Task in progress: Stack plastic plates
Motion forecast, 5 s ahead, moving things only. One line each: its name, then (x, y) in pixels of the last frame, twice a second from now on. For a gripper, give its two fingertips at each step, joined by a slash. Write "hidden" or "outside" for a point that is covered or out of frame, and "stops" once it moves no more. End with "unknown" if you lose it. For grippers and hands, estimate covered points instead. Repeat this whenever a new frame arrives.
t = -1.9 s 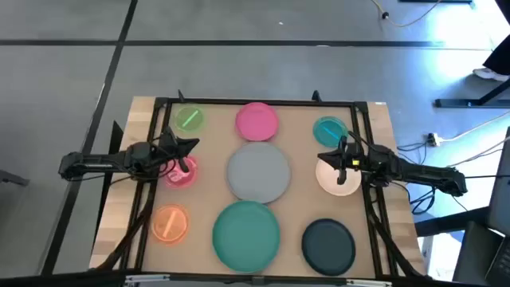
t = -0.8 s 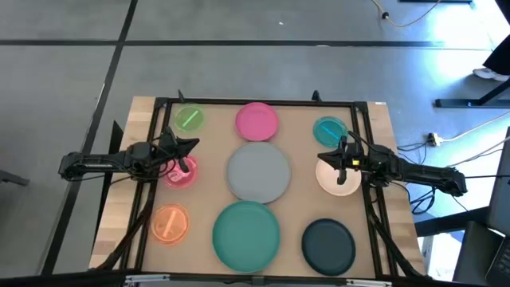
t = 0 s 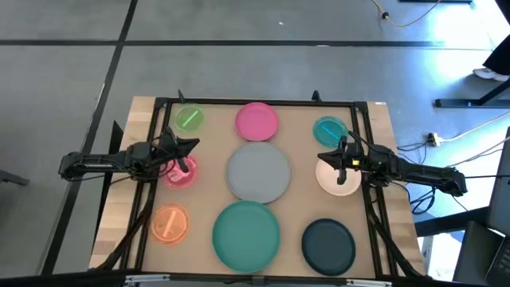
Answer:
robot's left gripper: (200, 141)/(200, 141) (201, 146)/(201, 147) (204, 152)/(204, 152) (215, 166)/(215, 167) (239, 191)/(239, 191) (254, 200)/(254, 204) (252, 198)/(253, 205) (249, 203)/(249, 209) (249, 203)/(250, 210) (249, 207)/(250, 210) (250, 207)/(250, 208)
robot's right gripper: (318, 156)/(318, 156) (320, 150)/(320, 150) (327, 144)/(327, 143) stops

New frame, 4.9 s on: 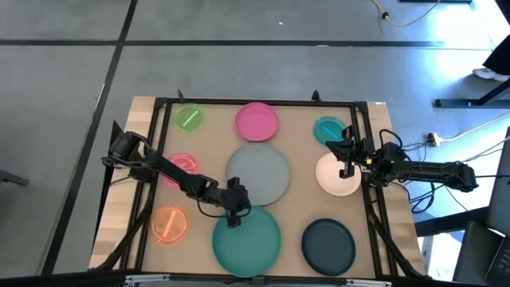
large green plate: (247, 241) (253, 236) (254, 208) (256, 180) (256, 176) stops
robot's left gripper: (250, 208)/(250, 208) (253, 197)/(253, 197) (253, 159)/(253, 160) (244, 148)/(245, 149) (241, 148)/(241, 149) (244, 150)/(247, 155) (257, 144)/(260, 149) (269, 141)/(272, 146) (271, 131)/(274, 136) (269, 133)/(271, 138) (266, 135)/(268, 138)

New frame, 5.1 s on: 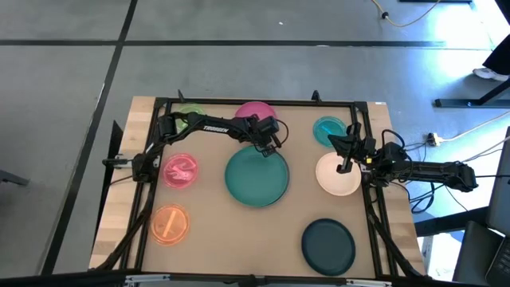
opaque magenta plate: (256, 120) (260, 120) (265, 124) (265, 137) (262, 151) (259, 163) (257, 175) stops
robot's left gripper: (266, 135)/(268, 138) (267, 136)/(267, 136) (276, 139)/(276, 140) (273, 155)/(273, 156) (264, 185)/(264, 185) (259, 202)/(259, 203) (260, 202)/(260, 206) (275, 200)/(275, 207) (281, 196)/(281, 203) (260, 182)/(260, 189) (241, 162)/(242, 169)
robot's right gripper: (329, 136)/(329, 136) (328, 136)/(328, 136) (328, 136)/(328, 136) (328, 136)/(328, 136) (328, 136)/(328, 136) (328, 136)/(328, 136) (328, 136)/(328, 136) (328, 136)/(328, 136) (327, 139)/(327, 139) (305, 154)/(305, 154) (290, 183)/(290, 183)

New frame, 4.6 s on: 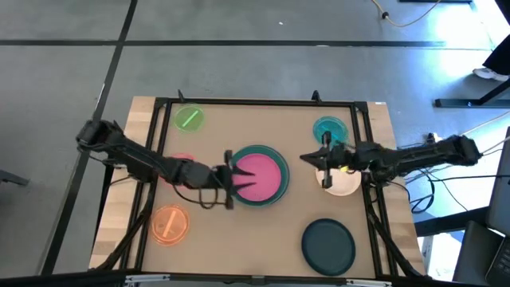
dark blue plate: (328, 247) (328, 247) (328, 247) (328, 247) (328, 247) (328, 247) (328, 247) (325, 249) (312, 239) (289, 218) (265, 190)
robot's left gripper: (255, 175)/(255, 182) (239, 166)/(239, 173) stops
robot's right gripper: (299, 158)/(299, 158) (291, 189)/(291, 188) (299, 217)/(299, 217) (318, 210)/(319, 206) (322, 218)/(324, 209) (324, 224)/(325, 216) (323, 225)/(324, 219) (323, 222)/(323, 221) (316, 212)/(316, 212) (300, 194)/(300, 194) (279, 167)/(279, 167)

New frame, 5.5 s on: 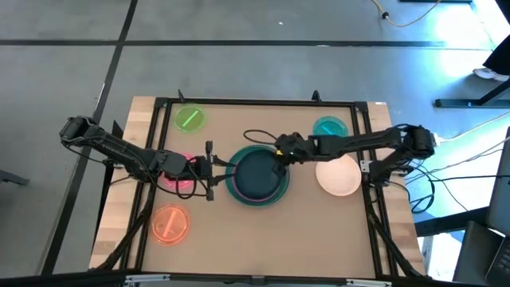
cream plate: (338, 174) (338, 174) (338, 174) (338, 174) (338, 174) (335, 170) (324, 164) (299, 160) (274, 160) (267, 169) (261, 175)
robot's right gripper: (274, 156)/(274, 156) (273, 159)/(273, 159) (272, 160)/(275, 155) (293, 167)/(295, 162) (313, 179)/(317, 175) (316, 183)/(320, 179) (314, 181)/(314, 181) (295, 176)/(295, 176) (268, 182)/(268, 182) (264, 194)/(264, 193) (265, 198)/(265, 193)

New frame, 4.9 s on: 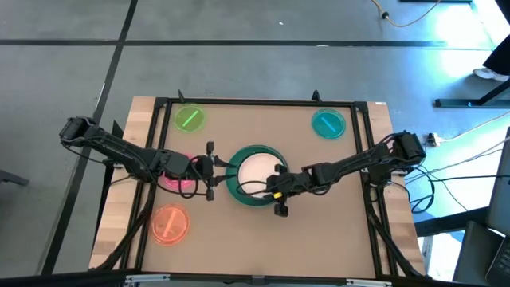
small translucent pink plate: (180, 171) (180, 171) (180, 171) (180, 171) (180, 171) (180, 171) (183, 167) (211, 168) (241, 171) (258, 171) (259, 171)
robot's left gripper: (237, 167)/(237, 174) (237, 169)/(237, 176) (223, 181)/(224, 186) (195, 179)/(198, 184) (193, 178)/(196, 182) (191, 177)/(194, 180) (191, 178)/(191, 178) (209, 178)/(209, 178) (242, 193)/(242, 193) (253, 190)/(253, 190) (254, 188)/(254, 188)
robot's right gripper: (264, 196)/(264, 192) (269, 201)/(267, 192) (277, 195)/(274, 186) stops

